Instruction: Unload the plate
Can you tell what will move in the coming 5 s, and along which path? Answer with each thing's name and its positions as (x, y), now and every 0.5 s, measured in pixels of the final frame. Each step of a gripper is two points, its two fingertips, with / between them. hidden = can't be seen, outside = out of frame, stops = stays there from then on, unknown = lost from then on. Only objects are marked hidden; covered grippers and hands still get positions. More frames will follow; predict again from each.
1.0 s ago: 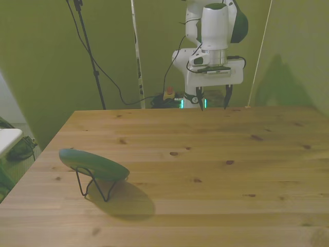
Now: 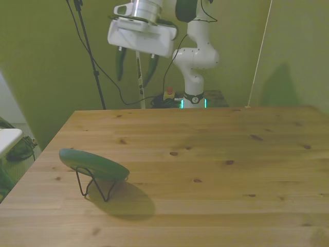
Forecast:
green plate: (94, 165) (94, 165) (94, 165) (94, 165) (94, 165) (94, 165) (94, 165) (94, 165) (90, 166) (88, 150) (85, 131)
black wire plate stand: (98, 183) (98, 183) (98, 183) (98, 183) (98, 183) (98, 183) (98, 183) (98, 183) (95, 184) (93, 184) (91, 185)
gripper: (118, 79)/(140, 85) (71, 75)/(90, 83) (59, 88)/(73, 97) (68, 103)/(85, 109) (83, 130)/(101, 137) (89, 153)/(107, 163) (87, 155)/(104, 164) (87, 157)/(100, 165) (90, 159)/(96, 163) (93, 161)/(93, 161) (88, 143)/(88, 143)

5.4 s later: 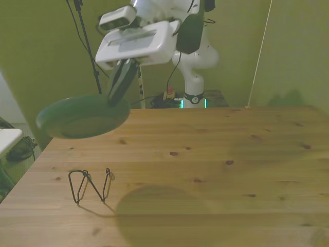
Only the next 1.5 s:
green plate: (83, 116) (121, 163) (151, 201) (149, 204)
gripper: (117, 100)/(117, 100) (181, 159)/(181, 159) (179, 210)/(179, 210) (176, 214)/(177, 215)

